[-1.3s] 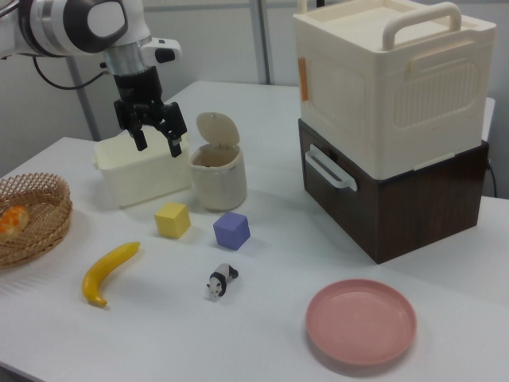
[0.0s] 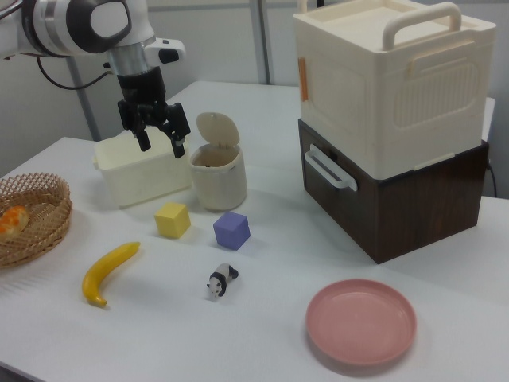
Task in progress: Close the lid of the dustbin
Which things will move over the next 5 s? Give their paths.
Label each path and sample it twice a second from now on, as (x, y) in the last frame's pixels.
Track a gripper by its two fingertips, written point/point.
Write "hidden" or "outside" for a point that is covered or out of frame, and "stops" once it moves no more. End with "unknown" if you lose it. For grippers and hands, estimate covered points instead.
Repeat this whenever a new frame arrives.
beige dustbin lid: (218, 130) (218, 130) (218, 130) (218, 130) (218, 130) (218, 130) (218, 130) (218, 130) (217, 132) (217, 134) (216, 140)
gripper: (180, 156)/(149, 150) (178, 158)/(153, 153) (167, 160)/(166, 160) (168, 161)/(167, 161) (191, 138)/(191, 138) (211, 105)/(211, 105) (217, 88)/(216, 88) (224, 100)/(224, 100) (222, 104)/(222, 104) (217, 115)/(216, 115) (211, 132)/(211, 132)

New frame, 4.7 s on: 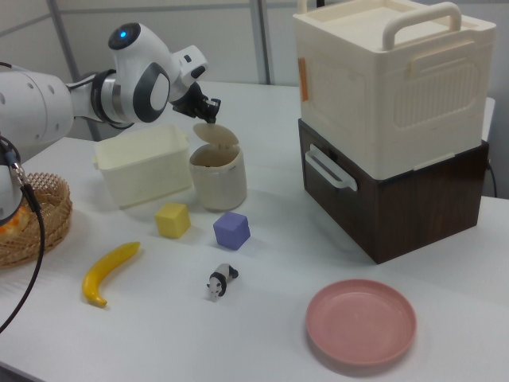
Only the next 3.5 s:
beige dustbin lid: (216, 135) (216, 144) (216, 154) stops
gripper: (215, 121)/(214, 121) (212, 140)/(212, 140) (213, 160)/(213, 160) (212, 161)/(212, 161) (197, 153)/(196, 153) (182, 145)/(182, 145) (175, 145)/(174, 145) (186, 143)/(165, 140)

